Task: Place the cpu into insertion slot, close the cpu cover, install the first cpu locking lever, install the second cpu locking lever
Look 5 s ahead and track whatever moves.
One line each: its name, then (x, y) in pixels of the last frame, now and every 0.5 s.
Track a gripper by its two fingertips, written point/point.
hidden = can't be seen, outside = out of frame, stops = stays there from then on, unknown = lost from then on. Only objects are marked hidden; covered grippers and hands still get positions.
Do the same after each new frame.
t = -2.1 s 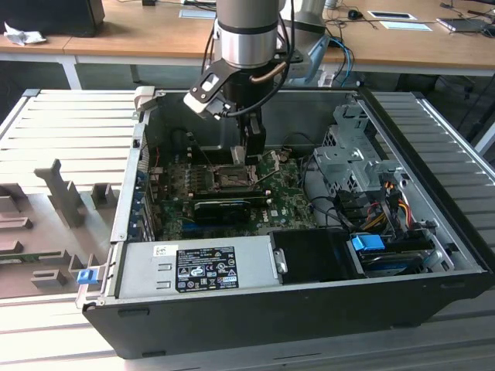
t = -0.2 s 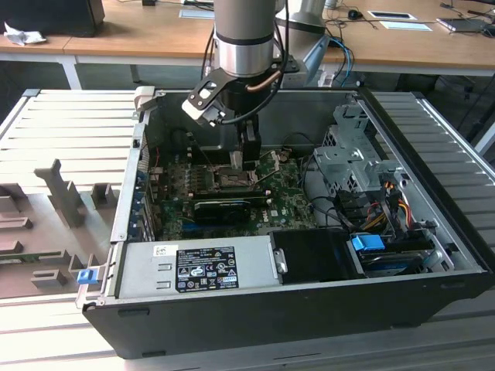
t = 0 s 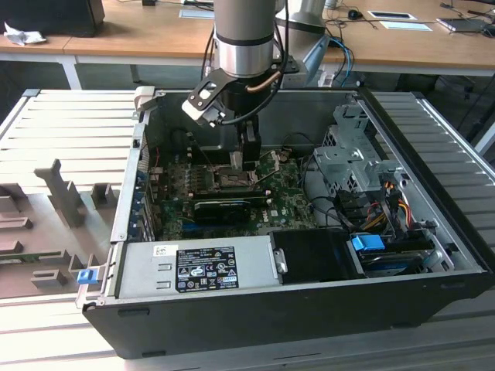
silver CPU chip: (244, 160) (241, 162) (238, 163) (237, 165) (235, 168) (233, 172) stops
gripper: (250, 177)/(247, 160) (245, 178)/(242, 161) (244, 178)/(241, 162) (243, 181)/(239, 164) (239, 187)/(236, 171) (237, 188)/(234, 172) stops

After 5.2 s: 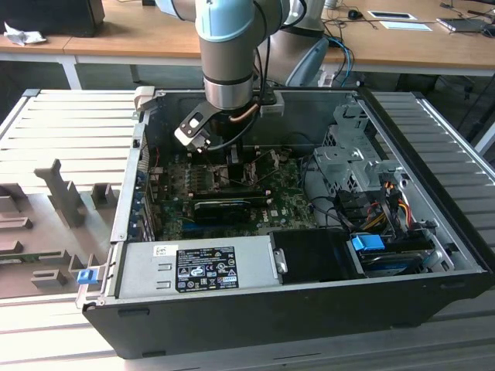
gripper: (237, 192)/(235, 176) (237, 192)/(235, 176) (237, 193)/(235, 174) (237, 190)/(235, 172) (237, 188)/(235, 171) (237, 185)/(235, 174) (236, 179)/(236, 179) (236, 178)/(236, 178) (236, 176)/(236, 176) (238, 175)/(238, 175) (241, 175)/(241, 175)

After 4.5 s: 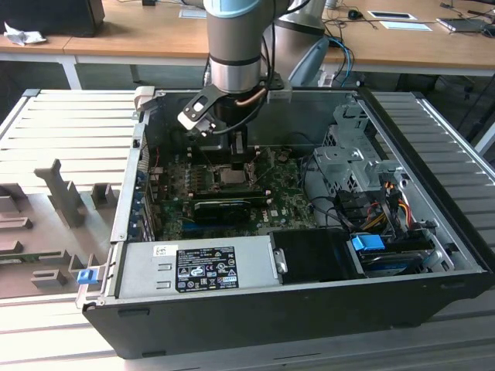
gripper: (238, 175)/(238, 175) (241, 175)/(241, 175) (241, 173)/(241, 172) (242, 170)/(242, 169) (242, 163)/(242, 163) (242, 158)/(242, 158) (242, 155)/(242, 155) (245, 155)/(245, 155) (247, 154)/(247, 154) (249, 153)/(249, 153) (255, 153)/(255, 152)

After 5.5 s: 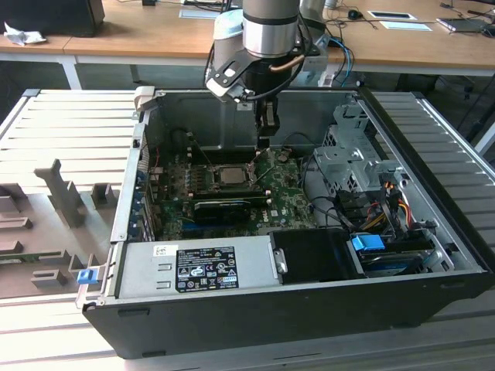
gripper: (265, 152)/(265, 152) (270, 152)/(270, 152) (273, 152)/(273, 152) (274, 152)/(274, 152) (275, 152)/(275, 152) (276, 152)/(276, 152) (278, 152)/(278, 152) (282, 153)/(282, 153) (285, 157)/(285, 157) (288, 161)/(288, 160) (284, 162)/(284, 162)

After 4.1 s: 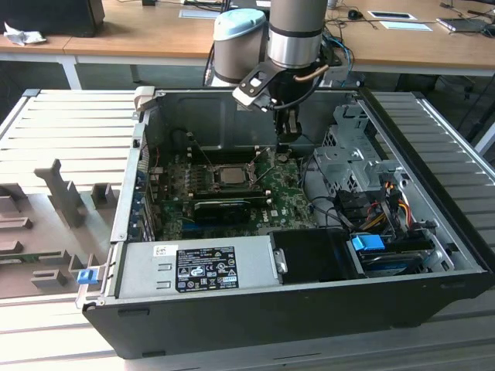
gripper: (286, 158)/(286, 157) (288, 162)/(287, 161) (283, 163)/(283, 162) (279, 163)/(279, 163) (277, 163)/(277, 163) (276, 163)/(276, 163) (276, 163)/(276, 163) stops

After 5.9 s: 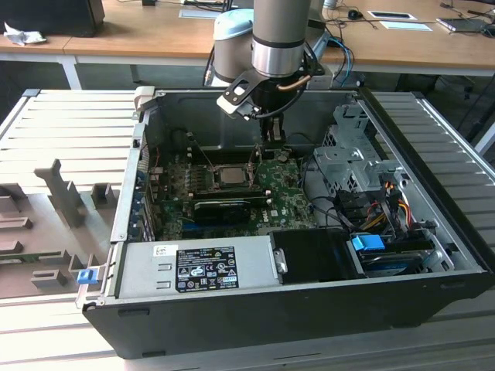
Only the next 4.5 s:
metal CPU socket cover: (254, 162) (254, 162) (254, 162) (253, 162) (253, 162) (252, 162) (248, 164) (241, 168) (234, 172) (233, 174)

